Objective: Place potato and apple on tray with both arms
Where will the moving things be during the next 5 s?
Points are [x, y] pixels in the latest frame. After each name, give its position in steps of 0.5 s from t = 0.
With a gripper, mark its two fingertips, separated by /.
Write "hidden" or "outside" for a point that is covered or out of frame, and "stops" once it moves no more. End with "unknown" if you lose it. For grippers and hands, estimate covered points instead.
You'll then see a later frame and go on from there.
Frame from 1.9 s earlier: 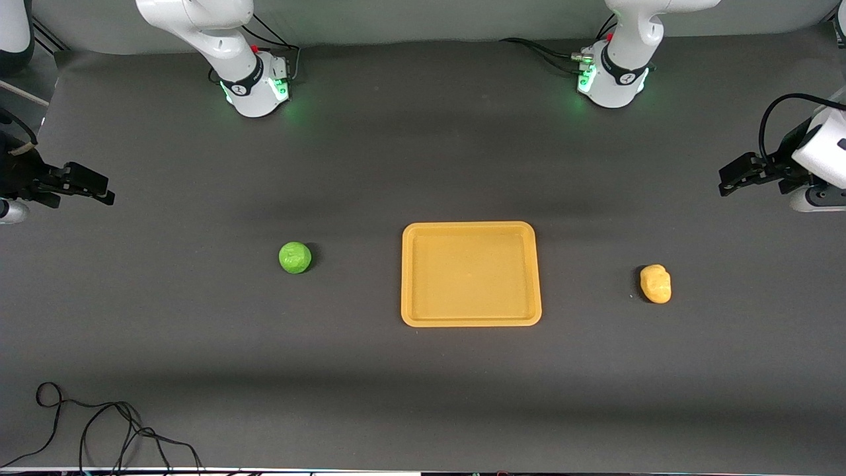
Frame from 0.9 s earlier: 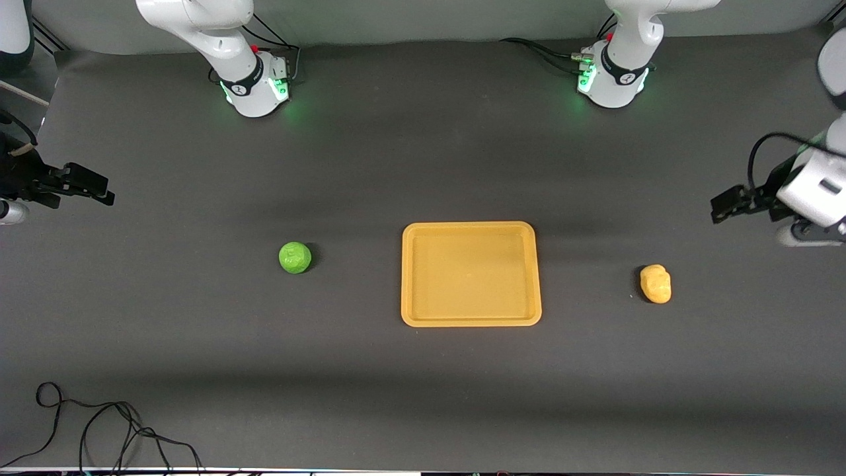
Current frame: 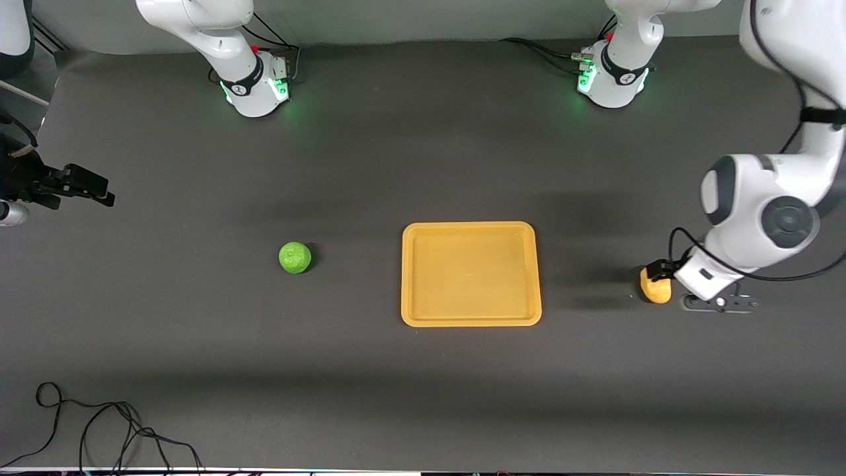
yellow potato: [656, 283] [656, 283] [656, 284] [661, 286] [643, 280] [601, 268] [558, 256] hidden hidden hidden hidden
robot's left gripper: [655, 277]/[698, 278] [640, 283]/[678, 284] [635, 287]/[670, 287] [642, 288]/[666, 288] [671, 282]/[698, 284] [660, 259]/[691, 266] [555, 248]/[584, 253] [514, 271]/[539, 273] [505, 271]/[528, 273] [502, 271]/[531, 273] [503, 273]/[539, 273]
robot's right gripper: [60, 204]/[110, 202] [60, 204]/[110, 202] [60, 204]/[110, 202] [61, 205]/[110, 202] [59, 205]/[109, 202] [59, 205]/[109, 203] [60, 206]/[110, 203] [63, 206]/[112, 204] [141, 207]/[192, 201] [205, 205]/[255, 198] [229, 234]/[272, 230]

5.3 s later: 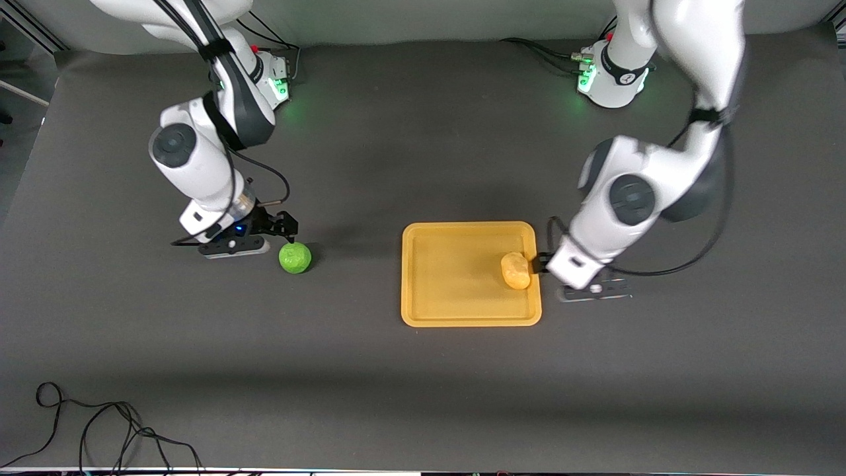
green apple: [295, 257] [295, 257] [295, 257] [285, 258] [260, 249] [335, 241] [442, 227] hidden hidden hidden [459, 278]
robot's left gripper: [542, 272]/[582, 268] [630, 236]/[678, 234] [691, 195]/[746, 194] [723, 191]/[779, 191] [728, 185]/[784, 184] [718, 189]/[773, 190] [732, 193]/[788, 193] stops
robot's right gripper: [252, 244]/[290, 240] [271, 255]/[305, 251] [278, 260]/[311, 257] [281, 260]/[306, 259] [246, 251]/[276, 250] [307, 242]/[342, 243] [435, 221]/[466, 224] [451, 253]/[479, 256] [451, 268]/[477, 271] [448, 274]/[475, 277] [445, 278]/[471, 282]

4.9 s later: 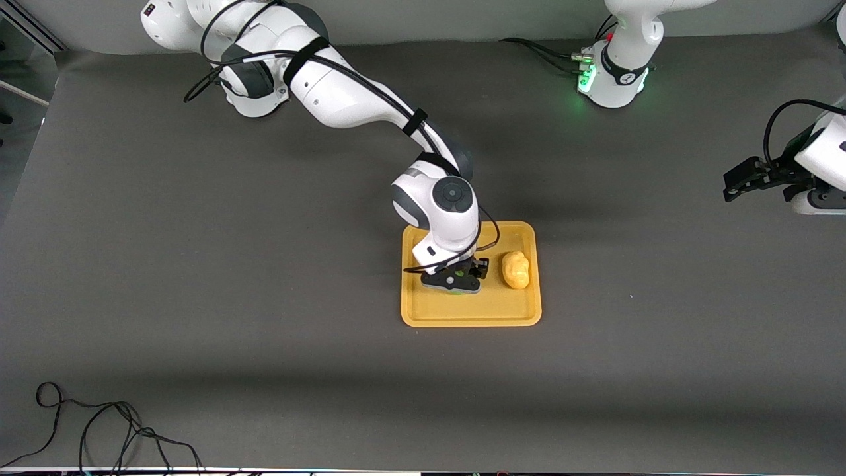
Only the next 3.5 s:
robot's right gripper: [444, 278]/[471, 282] [443, 276]/[475, 280] [424, 261]/[464, 270] [297, 232]/[346, 240] [143, 212]/[193, 215] [78, 205]/[126, 206] [56, 208]/[104, 207] [58, 205]/[108, 205]

